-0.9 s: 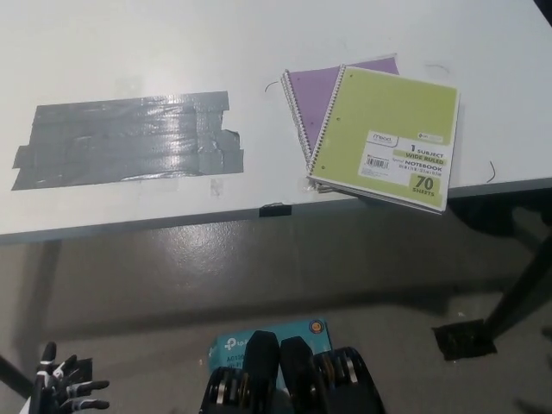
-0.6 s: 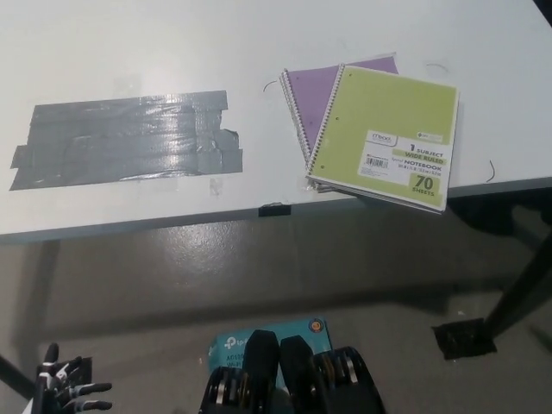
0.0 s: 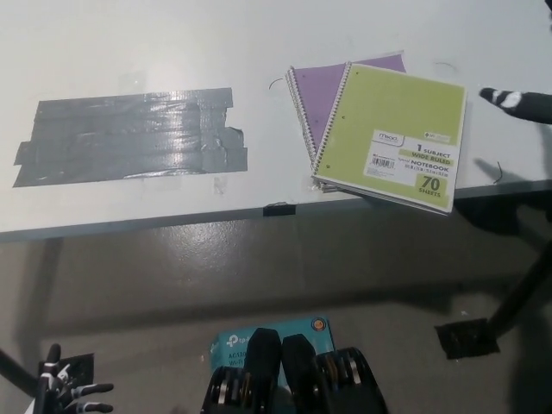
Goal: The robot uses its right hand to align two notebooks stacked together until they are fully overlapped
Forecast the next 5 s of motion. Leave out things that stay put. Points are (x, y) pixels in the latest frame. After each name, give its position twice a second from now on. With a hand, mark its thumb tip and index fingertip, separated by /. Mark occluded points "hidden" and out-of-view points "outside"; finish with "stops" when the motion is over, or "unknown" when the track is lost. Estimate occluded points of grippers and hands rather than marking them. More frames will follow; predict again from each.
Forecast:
green spiral notebook: (394, 133) (393, 133) (393, 133) (393, 133) (393, 129) (394, 126) (397, 126) (415, 126) (412, 129) (399, 134) (395, 130)
right robot hand: (480, 92)/(547, 3) (395, 103)/(445, 30) (371, 112)/(404, 29) (370, 150)/(396, 72) (366, 160)/(396, 106) (364, 156)/(392, 120) (373, 158)/(386, 128) (398, 160)/(400, 135) (402, 165)/(398, 140) (400, 171)/(390, 144) (403, 167)/(388, 141)
left robot hand: (56, 345)/(113, 386) (61, 343)/(118, 385) (64, 338)/(121, 380) (71, 337)/(128, 380) (71, 337)/(127, 380) (70, 337)/(127, 380) (72, 337)/(129, 380) (73, 342)/(129, 385) (76, 345)/(130, 389) stops

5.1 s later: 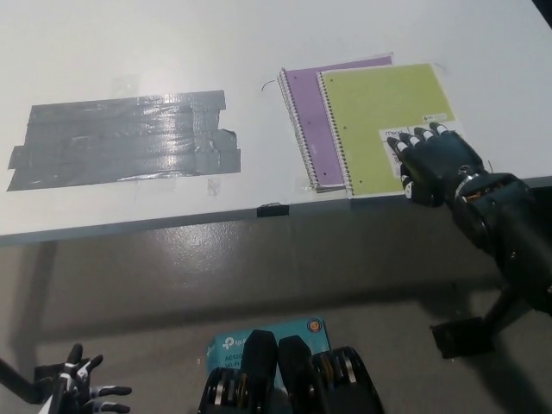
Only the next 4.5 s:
green spiral notebook: (394, 129) (370, 122) (363, 119) (364, 119) (365, 118) (368, 120) (372, 122) stops
right robot hand: (404, 166)/(388, 140) (378, 161)/(361, 135) (369, 159)/(352, 134) (370, 158)/(352, 133) (373, 158)/(353, 133) (376, 161)/(358, 125) (373, 110)/(377, 68) (363, 26)/(392, 0) outside outside
left robot hand: (78, 345)/(131, 391) (79, 340)/(133, 384) (81, 339)/(134, 384) (83, 338)/(136, 384) (85, 339)/(137, 386) (85, 345)/(137, 392) (77, 366)/(131, 406) (72, 388)/(128, 412) (80, 392)/(129, 412) (83, 397)/(130, 412)

